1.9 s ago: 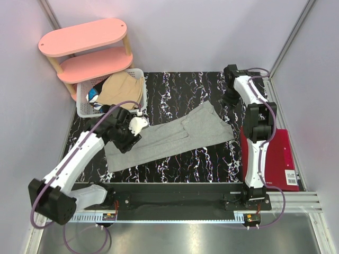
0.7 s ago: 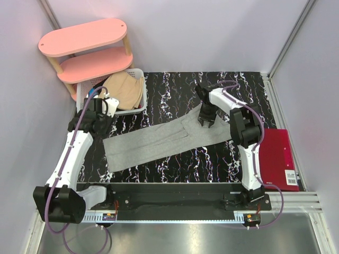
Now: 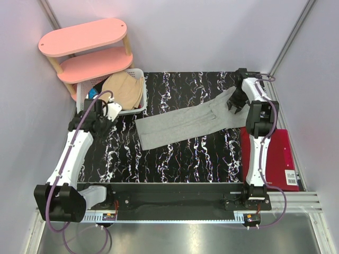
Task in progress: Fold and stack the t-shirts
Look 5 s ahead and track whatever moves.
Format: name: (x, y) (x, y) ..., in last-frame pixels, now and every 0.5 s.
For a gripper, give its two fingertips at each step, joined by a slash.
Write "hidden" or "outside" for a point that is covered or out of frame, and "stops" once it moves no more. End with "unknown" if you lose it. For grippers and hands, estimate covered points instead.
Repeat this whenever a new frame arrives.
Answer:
grey t-shirt: (197, 120) (197, 120) (196, 120) (196, 121) (192, 126) (190, 130) stops
robot's left gripper: (96, 127)/(104, 133) (126, 126)/(131, 133) (144, 124)/(148, 130) (142, 129)/(145, 134) (148, 144)/(149, 150) (149, 157)/(151, 162) (152, 143)/(154, 150) (107, 116)/(114, 118) (108, 124)/(114, 124) (106, 122)/(112, 122) (104, 121)/(111, 122)
robot's right gripper: (230, 110)/(235, 113) (226, 109)/(232, 112) (226, 109)/(232, 112) (226, 109)/(232, 112) (225, 106)/(230, 108) (220, 102)/(227, 104) (214, 95)/(227, 98) (167, 127)/(181, 120) (146, 173)/(154, 159) (145, 180)/(151, 167) (142, 179)/(149, 168)

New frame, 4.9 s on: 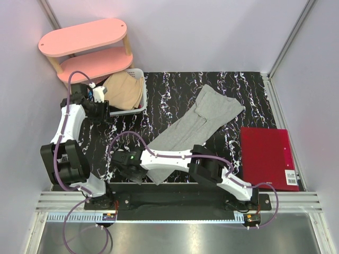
robot's right gripper: (142, 179)/(148, 168) (143, 175)/(151, 162) (148, 174)/(155, 162) (147, 179)/(155, 167) (145, 182)/(154, 171) (147, 182)/(153, 173) (150, 178)/(153, 173) (153, 174)/(153, 174) (145, 171)/(145, 171) (147, 170)/(147, 170) (159, 145)/(159, 145)

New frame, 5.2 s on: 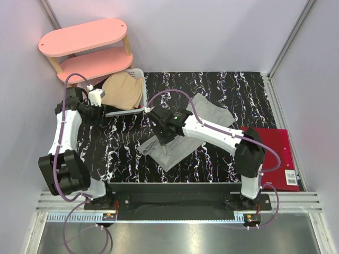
grey t-shirt: (188, 133) (190, 131) (191, 130) (193, 128) (194, 127) (196, 126) stops
robot's left gripper: (100, 123)/(107, 125) (100, 124)/(107, 125) (106, 128)/(112, 130) (107, 129)/(113, 132) (111, 130)/(117, 134) (113, 130)/(118, 134) (113, 131)/(119, 134) (114, 132)/(119, 135) stops
robot's right gripper: (162, 143)/(163, 143) (176, 140)/(177, 139) (186, 138)/(186, 138) (192, 138)/(192, 138) (190, 129)/(190, 129) (196, 125)/(196, 125) (196, 125)/(209, 124) (189, 125)/(202, 123) (177, 136)/(187, 134) (176, 131)/(185, 130) (179, 120)/(188, 119)

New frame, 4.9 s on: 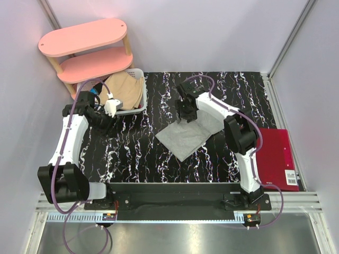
grey t-shirt: (197, 125) (197, 125) (197, 125) (197, 125) (197, 125) (196, 126) (188, 132) (171, 143) (158, 150) (160, 151) (163, 149)
robot's left gripper: (112, 132)/(117, 136) (112, 134)/(117, 137) (112, 132)/(118, 135) (112, 132)/(117, 134) (111, 131)/(117, 134) (111, 131)/(117, 134) (111, 131)/(117, 133) (110, 130)/(116, 133) (110, 129)/(116, 132) (109, 126)/(115, 129) (109, 126)/(115, 129)
robot's right gripper: (179, 122)/(188, 122) (183, 112)/(193, 110) (175, 120)/(186, 114) (167, 152)/(174, 143) (170, 150)/(175, 143) (176, 148)/(176, 148) (161, 151)/(161, 151) (140, 155)/(140, 155) (136, 159)/(136, 159) (155, 147)/(155, 147) (161, 139)/(161, 139)

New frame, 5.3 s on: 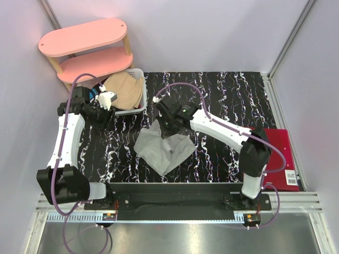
grey t-shirt: (164, 148) (165, 146) (167, 145) (169, 144) stops
robot's left gripper: (109, 126)/(115, 129) (109, 126)/(115, 129) (109, 128)/(115, 131) (114, 129)/(120, 133) (110, 129)/(116, 132) (110, 131)/(116, 134) stops
robot's right gripper: (164, 136)/(164, 136) (170, 131)/(170, 131) (181, 134)/(182, 134) (178, 121)/(194, 118) (152, 126)/(162, 130) (146, 144)/(156, 149) (150, 146)/(161, 149) (141, 148)/(152, 150) (140, 149)/(149, 151) (137, 148)/(144, 150) (137, 150)/(144, 153)

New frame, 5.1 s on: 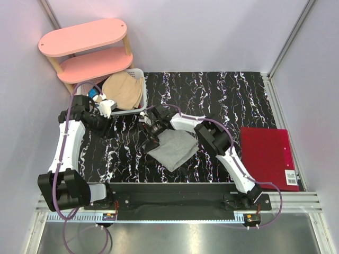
grey t-shirt: (171, 145) (171, 145) (171, 146) (171, 146) (171, 146) (171, 146) (171, 147) (169, 151) (172, 147) (190, 122) (222, 106)
robot's left gripper: (109, 133)/(115, 136) (109, 133)/(115, 136) (109, 133)/(115, 136) (110, 133)/(116, 136) (110, 133)/(116, 137) (142, 137)/(146, 143) (159, 150)/(162, 155) (156, 154)/(158, 160) (155, 153)/(159, 159) (132, 117)/(138, 124) (110, 118)/(118, 124)
robot's right gripper: (137, 149)/(144, 153) (145, 147)/(153, 149) (155, 163)/(164, 166) (162, 141)/(171, 145) (168, 138)/(177, 144) (187, 128)/(197, 134) (182, 128)/(188, 135) (173, 141)/(180, 147) (175, 149)/(176, 149) (202, 115)/(202, 115) (236, 110)/(236, 110)

